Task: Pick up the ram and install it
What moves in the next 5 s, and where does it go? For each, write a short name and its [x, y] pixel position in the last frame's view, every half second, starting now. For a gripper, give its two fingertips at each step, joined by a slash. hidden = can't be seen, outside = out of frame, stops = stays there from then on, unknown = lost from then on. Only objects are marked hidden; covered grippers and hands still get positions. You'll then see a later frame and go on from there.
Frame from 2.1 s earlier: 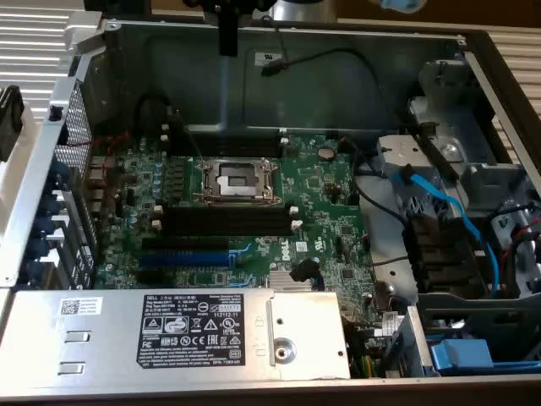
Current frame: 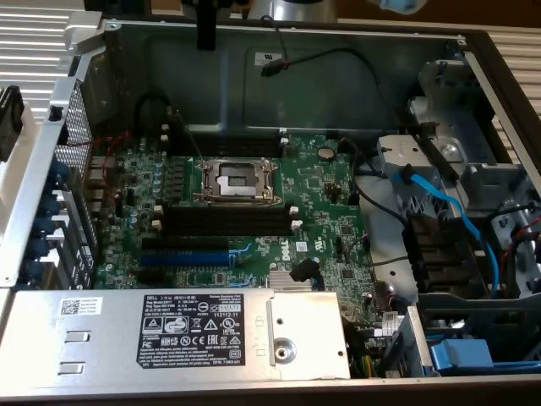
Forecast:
gripper: [205, 50]/[204, 50] [178, 47]/[178, 47] [167, 47]/[167, 47] [156, 46]/[156, 46] [134, 45]/[134, 45] [122, 44]/[121, 44] [106, 41]/[106, 41] [85, 39]/[85, 39] [70, 38]/[70, 38] [65, 37]/[65, 37] [60, 37]/[60, 37]

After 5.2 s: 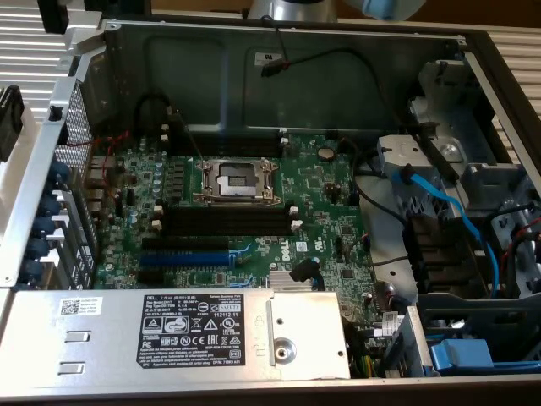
gripper: [57, 37]/[57, 37] [49, 36]/[49, 36] [36, 35]/[36, 35] [14, 34]/[14, 34] outside outside outside outside outside outside outside

